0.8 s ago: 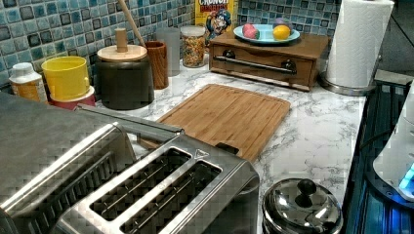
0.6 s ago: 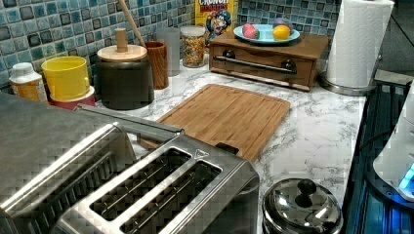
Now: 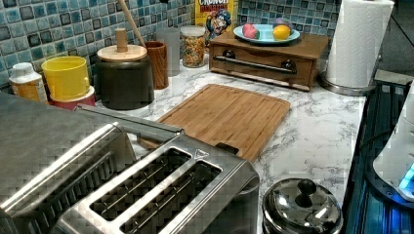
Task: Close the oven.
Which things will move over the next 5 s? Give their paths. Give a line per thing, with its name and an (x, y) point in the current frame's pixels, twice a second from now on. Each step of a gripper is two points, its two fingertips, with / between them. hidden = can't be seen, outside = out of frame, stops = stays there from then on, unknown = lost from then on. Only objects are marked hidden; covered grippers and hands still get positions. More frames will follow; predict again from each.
black robot gripper: outside (142, 42)/(146, 40) (153, 92)/(157, 91) (153, 121)/(156, 120) (138, 121)/(142, 120) (130, 120)/(134, 119) (129, 120)/(133, 119) (132, 121)/(136, 119) (134, 120)/(138, 119) (131, 101)/(135, 100) (112, 92)/(116, 90)

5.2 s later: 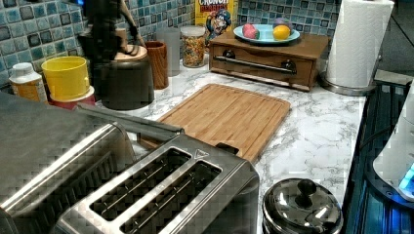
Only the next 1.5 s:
black robot gripper: (96, 101)/(101, 99) (74, 110)/(79, 108) (63, 114)/(68, 112) (66, 111)/(71, 109)

